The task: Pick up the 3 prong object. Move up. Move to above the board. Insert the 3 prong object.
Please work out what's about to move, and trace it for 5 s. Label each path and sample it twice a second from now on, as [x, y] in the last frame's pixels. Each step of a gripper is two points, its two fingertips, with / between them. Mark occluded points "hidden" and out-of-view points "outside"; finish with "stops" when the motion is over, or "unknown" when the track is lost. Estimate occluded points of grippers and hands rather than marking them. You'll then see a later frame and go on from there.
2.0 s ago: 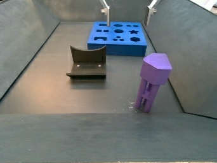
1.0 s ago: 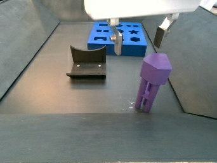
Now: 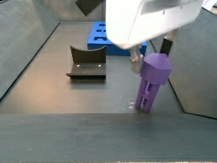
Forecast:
purple three-prong object: [153, 80] [153, 80] [151, 82] [150, 80] [150, 78] [155, 61] [165, 38] [176, 15] [169, 16] [155, 9] [141, 4]
gripper: [138, 70]/[162, 56] [139, 79]/[163, 64] [145, 78]/[156, 71] [144, 76]/[154, 69] [144, 73]/[154, 67] [148, 57]/[159, 51] [158, 33]/[169, 28] outside outside outside outside

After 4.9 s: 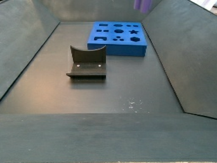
purple three-prong object: [143, 5] [132, 2] hidden hidden [120, 7] [118, 9] [119, 12] [120, 15] [120, 17] stops
gripper: outside outside outside outside outside outside [115, 3]/[123, 4] [116, 6]/[124, 8] [121, 6]/[130, 8] [116, 5]/[124, 8] [119, 6]/[127, 9]

